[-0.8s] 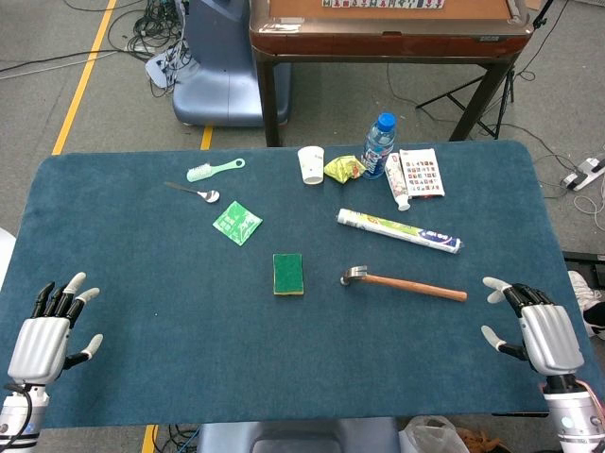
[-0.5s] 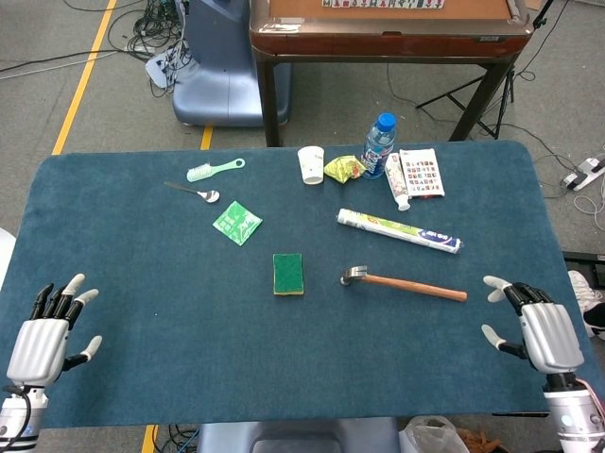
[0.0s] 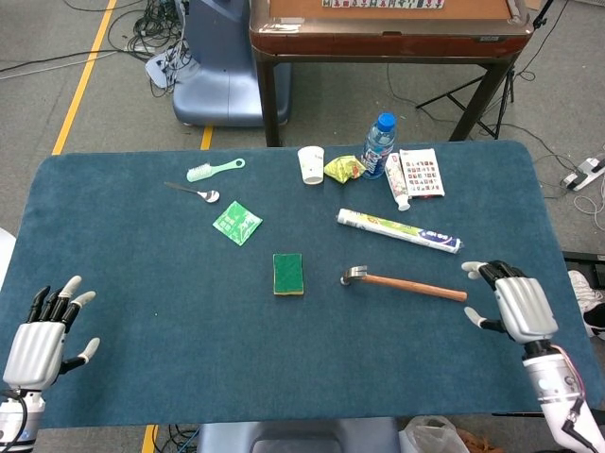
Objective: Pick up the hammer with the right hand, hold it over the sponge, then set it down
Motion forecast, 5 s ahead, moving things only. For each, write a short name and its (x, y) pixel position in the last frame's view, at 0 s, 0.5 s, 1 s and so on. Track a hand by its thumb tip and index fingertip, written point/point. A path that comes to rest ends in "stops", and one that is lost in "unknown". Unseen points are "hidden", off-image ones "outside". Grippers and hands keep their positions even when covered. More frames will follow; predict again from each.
hammer with wooden handle: (403, 284) (403, 284) (403, 284) (403, 284) (403, 284) (403, 285) (403, 286) (402, 285) (398, 275) (392, 258) (377, 252)
right hand: (466, 309)/(463, 266) (425, 298)/(417, 260) (401, 297)/(393, 264) (385, 296)/(378, 269) (382, 293)/(375, 274) (382, 289)/(375, 276) (381, 287)/(374, 277) (379, 286)/(373, 276) (373, 280)/(367, 269) (366, 264)/(359, 253) (351, 258)/(343, 247)

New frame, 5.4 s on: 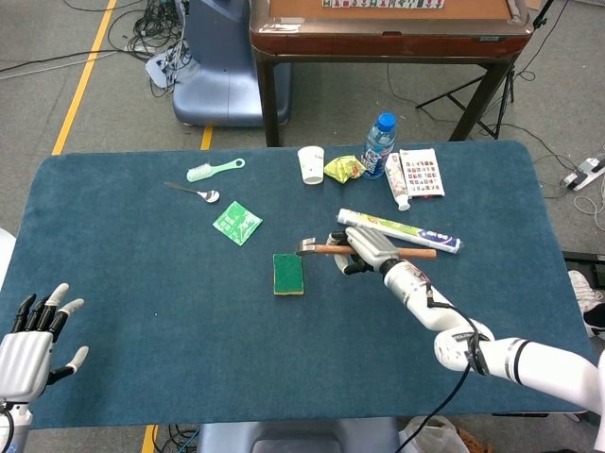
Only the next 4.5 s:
hammer with wooden handle: (364, 250) (353, 256) (351, 261) (351, 263) (354, 262) (351, 261) (372, 262) (388, 266) (380, 266) (378, 266)
right hand: (337, 256)/(329, 245) (325, 261)/(318, 253) (324, 266)/(316, 258) (323, 269)/(315, 261) (325, 268)/(318, 260) (321, 267)/(316, 260) (344, 265)/(337, 259) (361, 267)/(354, 261) (362, 266)/(351, 250) (376, 255)/(370, 213)

